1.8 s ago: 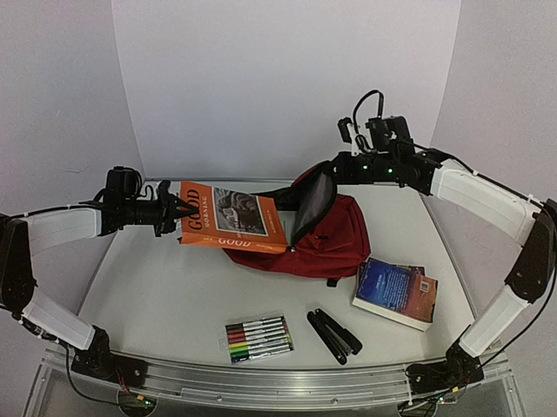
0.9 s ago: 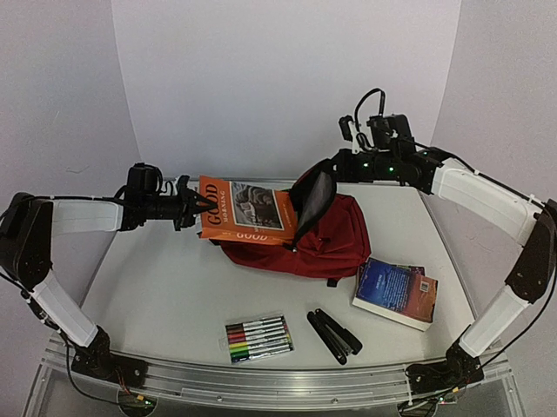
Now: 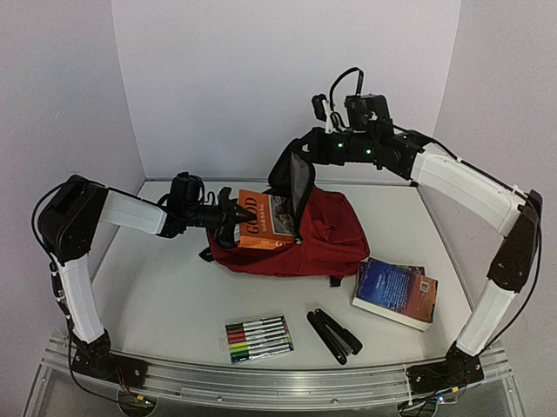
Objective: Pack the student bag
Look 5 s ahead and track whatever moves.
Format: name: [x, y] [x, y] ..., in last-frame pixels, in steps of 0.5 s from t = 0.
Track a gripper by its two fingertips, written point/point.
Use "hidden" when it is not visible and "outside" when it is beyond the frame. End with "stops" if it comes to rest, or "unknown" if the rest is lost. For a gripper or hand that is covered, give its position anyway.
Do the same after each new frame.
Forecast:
orange Good Morning book: [281, 222] [295, 230] [302, 230] [309, 228] [316, 226] [315, 227] [314, 227] [314, 227] [310, 226] [280, 222] [276, 226]
red backpack: [290, 228] [289, 231] [293, 230] [299, 229] [304, 228] [303, 231] [302, 232] [302, 232] [297, 231] [272, 228] [268, 232]
robot's left gripper: [254, 223]/[256, 218] [274, 244]/[281, 233] [248, 249]/[268, 237] [267, 250]/[275, 244] [282, 246]/[291, 240] [235, 236]/[256, 224] [211, 244]/[236, 229] [221, 242]/[236, 231] [224, 228]/[224, 228] [202, 204]/[202, 203] [198, 205]/[198, 205]
robot's right gripper: [294, 148]/[294, 148] [277, 152]/[277, 152] [278, 154]/[278, 154] [278, 154]/[278, 154] [282, 155]/[282, 155] [335, 170]/[335, 170] [351, 187]/[374, 198] [338, 219]/[369, 224] [332, 269]/[368, 264] [345, 292]/[380, 282] [356, 295]/[384, 284]

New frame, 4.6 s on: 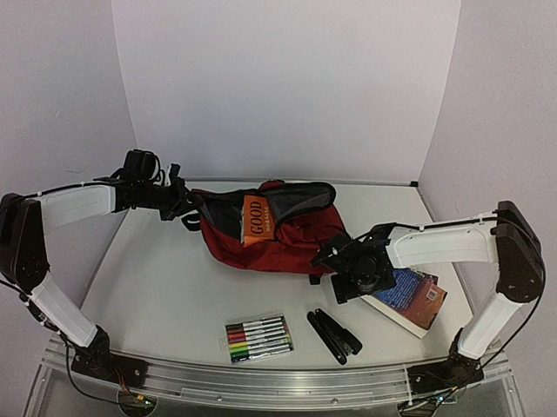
orange Good Morning book: [280, 222] [275, 227] [270, 232] [267, 235] stops
red backpack: [272, 228] [268, 233] [264, 238] [261, 241] stops
blue Jane Eyre book: [402, 295] [399, 292] [396, 290] [376, 283] [324, 268] [292, 285] [284, 293] [282, 288] [273, 280] [262, 266] [274, 210]
robot's left gripper: [202, 204]/[202, 203] [198, 205]/[198, 205] [192, 218]/[192, 218] [170, 233]/[187, 217] [206, 202]/[223, 202] [257, 225]/[260, 245] [259, 242]/[257, 269] [258, 253]/[256, 274] [260, 261]/[260, 267] [245, 255]/[249, 257] [241, 197]/[244, 194]
robot's right gripper: [345, 292]/[380, 282] [356, 295]/[384, 284] [368, 281]/[374, 279] [360, 242]/[368, 241] [323, 217]/[329, 216] [285, 247]/[289, 245] [274, 258]/[276, 258] [276, 245]/[278, 246] [280, 245]/[282, 246] [304, 188]/[323, 193] [316, 194]/[330, 205]

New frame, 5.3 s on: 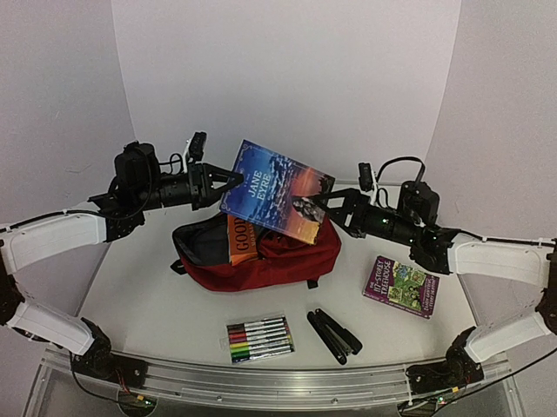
blue Jane Eyre book: [278, 192] [275, 198] [272, 204] [271, 210] [269, 207] [218, 200] [189, 219] [190, 232] [198, 234] [217, 231] [238, 226]
robot's left gripper: [240, 181]/[242, 178] [237, 175]/[237, 171] [232, 198]/[235, 185] [238, 212]/[240, 201] [240, 210]/[241, 208] [200, 206]/[202, 201] [168, 220]/[169, 214] [167, 237]/[168, 231] [173, 241]/[174, 234] [192, 236]/[194, 230] [215, 230]/[217, 223]
robot's right gripper: [315, 200]/[326, 212] [310, 193]/[311, 196] [307, 203]/[307, 207] [306, 207]/[307, 211] [305, 206]/[306, 210] [311, 195]/[330, 204] [305, 192]/[333, 199] [285, 197]/[306, 202] [284, 185]/[284, 185] [276, 174]/[276, 174] [273, 175]/[273, 175]

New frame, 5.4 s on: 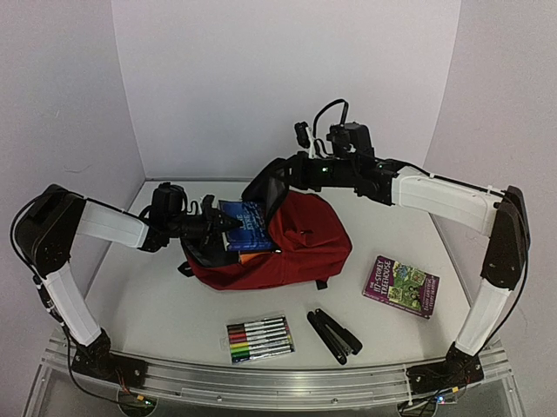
blue Jane Eyre book: [259, 225] [264, 230] [268, 230] [286, 225] [295, 224] [298, 224] [298, 225] [298, 225] [295, 225] [293, 226] [290, 226]
robot's left gripper: [239, 230]/[241, 225] [229, 247]/[242, 234] [224, 242]/[235, 234] [251, 236]/[256, 233] [264, 234]/[269, 231] [222, 216]/[239, 206] [190, 237]/[210, 222] [187, 253]/[207, 238] [196, 249]/[205, 243] [199, 233]/[199, 233] [194, 228]/[194, 228]
robot's right gripper: [272, 173]/[272, 173] [272, 173]/[272, 173] [272, 175]/[272, 175] [271, 175]/[271, 175] [271, 174]/[271, 174] [316, 183]/[316, 183] [327, 201]/[339, 209] [338, 190]/[361, 204] [380, 227]/[406, 244] [433, 253]/[454, 277] [417, 263]/[435, 284]

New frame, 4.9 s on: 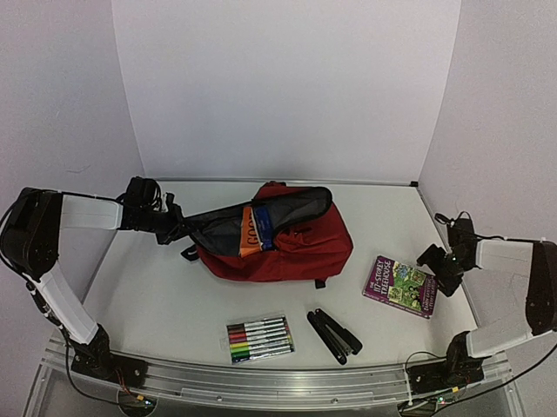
orange Good Morning book: [278, 230] [269, 230] [254, 228] [245, 226] [238, 223] stops
red backpack: [272, 235] [264, 233] [249, 231] [242, 229] [238, 227] stops
blue Jane Eyre book: [291, 226] [282, 226] [268, 225] [259, 224] [252, 222] stops
purple Treehouse book: [401, 288] [371, 284] [348, 286] [333, 289] [319, 293] [316, 294] [316, 291] [320, 268] [330, 215] [326, 195] [314, 198]
robot's left gripper: [194, 229]/[194, 229] [191, 224]/[191, 224] [171, 222]/[181, 209] [195, 254]/[209, 243] [230, 286]/[245, 280] [267, 290]/[278, 287] [277, 295]/[285, 293] [270, 288]/[286, 285] [261, 248]/[282, 243] [272, 227]/[284, 218] [277, 203]/[281, 192]
robot's right gripper: [420, 264]/[439, 286] [392, 260]/[407, 277] [371, 267]/[384, 278] [350, 281]/[362, 288] [345, 282]/[354, 289] [345, 282]/[353, 288] [344, 282]/[348, 286] [357, 265]/[360, 267] [372, 204]/[374, 207] [368, 179]/[368, 181] [355, 190]/[355, 192]

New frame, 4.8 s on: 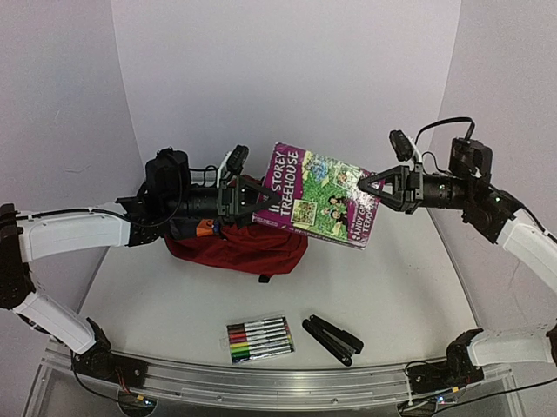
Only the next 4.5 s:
orange Good Morning book: [238, 222] [238, 222] [238, 222] [238, 222] [238, 222] [251, 223] [286, 227] stops
red backpack: [237, 227] [237, 227] [237, 227] [237, 227] [237, 226] [247, 228] [280, 236] stops
blue Jane Eyre book: [252, 222] [252, 222] [252, 222] [252, 222] [252, 221] [263, 220] [297, 219] stops
purple Treehouse book: [318, 195] [306, 203] [263, 193] [214, 185] [180, 188] [180, 203] [182, 216] [186, 225] [193, 231] [212, 227]
robot's left gripper: [274, 210]/[279, 198] [277, 197]/[279, 191] [256, 199]/[257, 195] [178, 171]/[179, 166] [154, 193]/[157, 188] [153, 198]/[156, 194] [158, 215]/[160, 210] [159, 220]/[161, 215] [165, 230]/[166, 225] [189, 222]/[191, 217]
robot's right gripper: [361, 185]/[361, 187] [346, 193]/[347, 195] [339, 189]/[347, 201] [319, 225]/[338, 233] [286, 253]/[302, 258] [302, 251]/[302, 251] [339, 237]/[359, 244] [328, 177]/[356, 183] [315, 194]/[331, 196] [303, 163]/[303, 163]

